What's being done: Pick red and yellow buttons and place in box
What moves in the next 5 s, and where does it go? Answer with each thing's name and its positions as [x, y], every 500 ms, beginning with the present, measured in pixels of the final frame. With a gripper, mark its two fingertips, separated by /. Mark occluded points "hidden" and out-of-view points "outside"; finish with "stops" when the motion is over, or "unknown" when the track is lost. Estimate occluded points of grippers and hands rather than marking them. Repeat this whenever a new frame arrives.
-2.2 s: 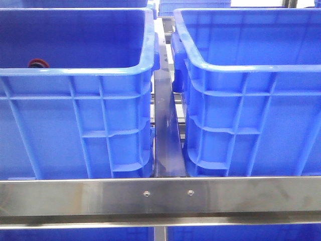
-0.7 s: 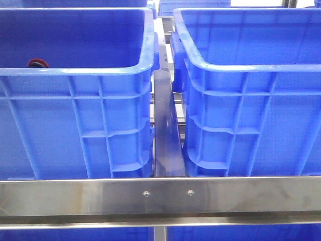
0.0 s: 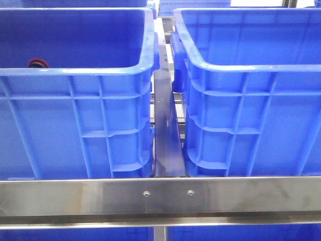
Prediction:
red push button: [38, 68] [38, 68] [38, 68] [38, 68] [38, 68] [27, 39] [16, 11] hidden hidden hidden hidden
left gripper: outside outside outside [50, 69]/[7, 70] [49, 84]/[18, 85] [37, 46]/[12, 48] [25, 8]/[6, 10] outside outside outside outside

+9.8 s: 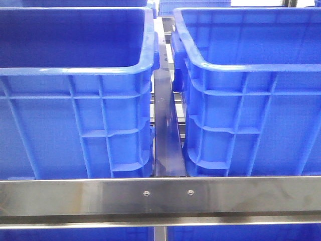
red push button: hidden [290, 4] [262, 58] [261, 62] [260, 67] [258, 71] hidden hidden hidden hidden hidden
right gripper: outside outside [253, 45]/[268, 62] [251, 51]/[266, 67] [248, 56]/[263, 72] [246, 62]/[261, 77] [253, 60]/[272, 78] [261, 58]/[284, 79] [271, 34]/[296, 52] outside outside

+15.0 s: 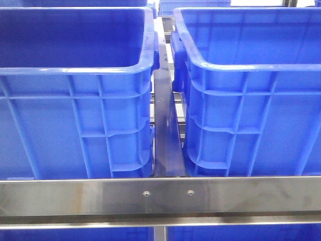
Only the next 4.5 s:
red push button: hidden hidden hidden hidden hidden [255, 31] [249, 49] [248, 64] [253, 66] hidden
yellow push button: hidden hidden hidden hidden hidden [255, 31] [249, 49] [248, 64] [253, 66] hidden
right gripper: outside outside outside outside outside [251, 14]/[262, 30] [245, 35]/[255, 50] [242, 53]/[253, 65] [247, 54]/[260, 68] [248, 53]/[268, 74]

